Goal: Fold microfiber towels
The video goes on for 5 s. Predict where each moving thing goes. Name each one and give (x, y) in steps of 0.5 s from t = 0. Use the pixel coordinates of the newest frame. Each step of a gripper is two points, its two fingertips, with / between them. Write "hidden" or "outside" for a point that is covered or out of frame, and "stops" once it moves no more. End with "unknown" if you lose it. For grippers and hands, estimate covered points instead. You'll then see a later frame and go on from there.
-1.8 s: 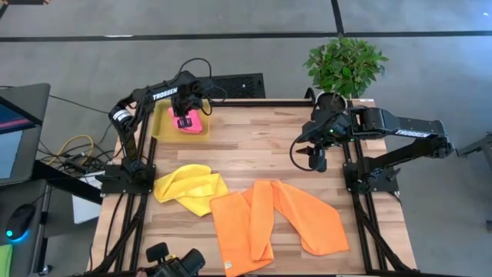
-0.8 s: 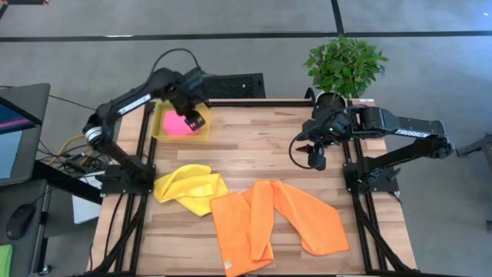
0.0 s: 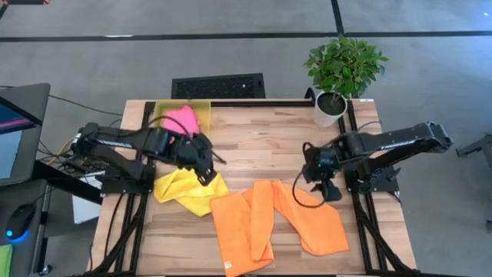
orange microfiber towel: (304, 215) (304, 214) (304, 213) (300, 196) (300, 192) (296, 182) (292, 170) stops
robot's left gripper: (205, 159)/(210, 166) (208, 168)/(213, 175) (208, 169)/(213, 176) (209, 169)/(214, 176) (209, 168)/(214, 175) (209, 167)/(214, 174) (209, 167)/(214, 174) (224, 166)/(229, 172) (246, 166)/(248, 173) (245, 162)/(247, 168) (246, 163)/(247, 168)
robot's right gripper: (311, 192)/(307, 183) (299, 207)/(296, 199) (294, 200)/(292, 192) (279, 165)/(281, 158) (279, 182)/(278, 174) (274, 183)/(274, 175) (270, 158)/(273, 151) (270, 166)/(270, 157) (291, 173)/(288, 163) (293, 172)/(291, 162) (290, 163)/(289, 153)

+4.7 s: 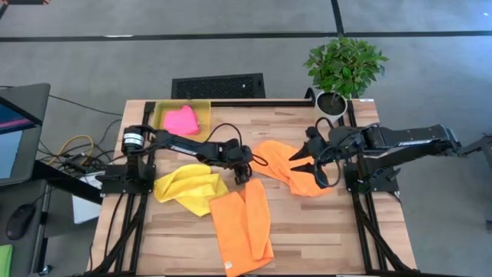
orange microfiber towel: (291, 167) (291, 167) (270, 165) (249, 162) (243, 171) (249, 158) (250, 144) (252, 130) stops
robot's left gripper: (246, 159)/(248, 166) (245, 166)/(245, 167) (236, 160)/(236, 160) (221, 148)/(221, 148) (225, 174)/(225, 174) (244, 136)/(244, 137) (244, 114)/(244, 114) (251, 98)/(251, 98) stops
robot's right gripper: (291, 168)/(289, 158) (289, 162)/(289, 152) (282, 167)/(280, 157) (271, 161)/(270, 151) (257, 168)/(253, 158) (260, 164)/(257, 153) (260, 149)/(262, 139) (260, 140)/(265, 130) (264, 131)/(269, 123) (264, 139)/(268, 131) (266, 144)/(270, 137)

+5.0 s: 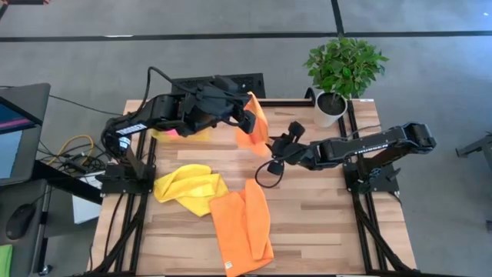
orange microfiber towel: (253, 128) (251, 128) (251, 130) (254, 133) (263, 118) (266, 119) (266, 124) (267, 129) (262, 154) (261, 168) (261, 171)
robot's left gripper: (251, 95)/(251, 95) (249, 94)/(249, 94) (240, 103)/(240, 103) (220, 111)/(220, 111) (220, 107)/(220, 107) (229, 102)/(229, 102) (234, 83)/(234, 83) (229, 125)/(229, 125) (228, 164)/(228, 164) (234, 200)/(234, 200) (233, 209)/(233, 209)
robot's right gripper: (266, 144)/(270, 137) (268, 142)/(269, 139) (278, 133)/(279, 133) (296, 114)/(296, 114) (306, 94)/(306, 94) (307, 91)/(307, 91) (310, 87)/(310, 87) (309, 132)/(309, 132) (310, 160)/(310, 159) (314, 177)/(314, 177) (312, 182)/(312, 182)

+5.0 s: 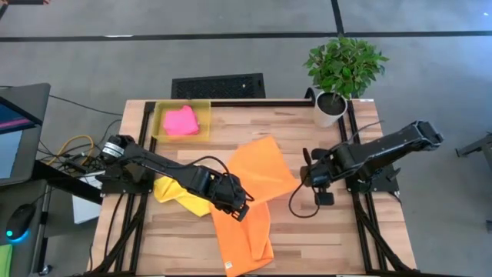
robot's left gripper: (233, 209)/(233, 209) (225, 189)/(225, 189) (219, 180)/(219, 180) (219, 174)/(219, 174) (217, 166)/(222, 168) (228, 180)/(232, 186) (232, 193)/(234, 200) (229, 189)/(231, 196) (225, 189)/(227, 197) (227, 192)/(229, 199) (225, 197)/(225, 197)
robot's right gripper: (312, 182)/(312, 182) (295, 159)/(295, 159) (285, 149)/(285, 149) (284, 144)/(284, 143) (280, 145)/(281, 138) (284, 160)/(285, 150) (284, 163)/(285, 153) (283, 168)/(284, 158) (280, 168)/(281, 158) stops

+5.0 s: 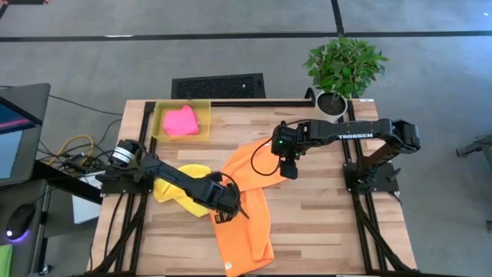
orange microfiber towel: (254, 165) (257, 164) (259, 163) (262, 161) stops
robot's left gripper: (225, 197)/(225, 197) (238, 182)/(238, 183) (257, 170)/(257, 170) (270, 160)/(270, 160) (281, 165)/(281, 165) (282, 164)/(281, 166) (277, 159)/(276, 166) (256, 158)/(256, 165) (240, 157)/(243, 165) (232, 157)/(235, 165) (232, 153)/(236, 161)
robot's right gripper: (279, 167)/(280, 157) (281, 166)/(282, 156) (285, 156)/(286, 145) (289, 149)/(292, 139) (293, 148)/(296, 138) (293, 148)/(296, 138) (295, 150)/(298, 140) (299, 168)/(297, 156) (274, 176)/(271, 164) (262, 175)/(259, 164) (254, 176)/(249, 167)

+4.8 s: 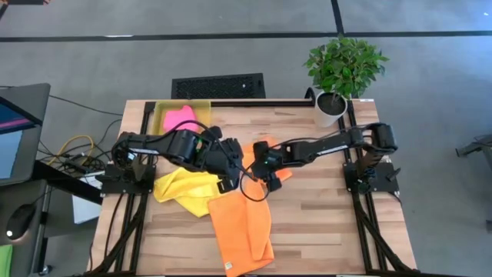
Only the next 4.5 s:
robot's right gripper: (256, 176)/(252, 165) (253, 173)/(248, 164) (254, 159)/(252, 149) (269, 148)/(269, 138) (262, 160)/(259, 150) (260, 155)/(259, 147) (268, 145)/(268, 145) (277, 143)/(277, 142) (279, 146)/(281, 142) (282, 147)/(286, 137)

